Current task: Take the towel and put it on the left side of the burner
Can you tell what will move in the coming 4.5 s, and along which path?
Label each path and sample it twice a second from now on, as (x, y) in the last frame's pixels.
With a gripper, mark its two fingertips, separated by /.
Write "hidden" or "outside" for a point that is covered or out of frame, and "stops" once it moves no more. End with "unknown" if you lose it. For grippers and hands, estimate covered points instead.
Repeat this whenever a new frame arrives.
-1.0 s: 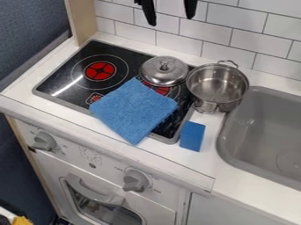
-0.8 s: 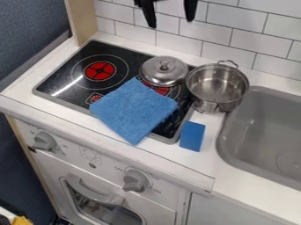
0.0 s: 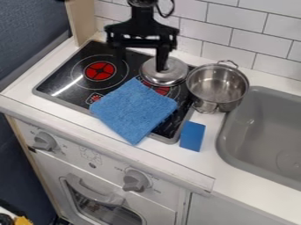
blue towel: (134, 109) (134, 109) (133, 110) (127, 107) (103, 97) (88, 85) (86, 74) (93, 67) (100, 62) (105, 57)
black robot gripper: (121, 66)/(159, 71) (128, 89)/(163, 94) (128, 99)/(161, 102) (122, 98)/(153, 98) (96, 89)/(127, 86) (82, 78)/(112, 73) (82, 67)/(110, 62) (90, 58)/(117, 53) (99, 48)/(126, 44) (106, 40)/(134, 37)

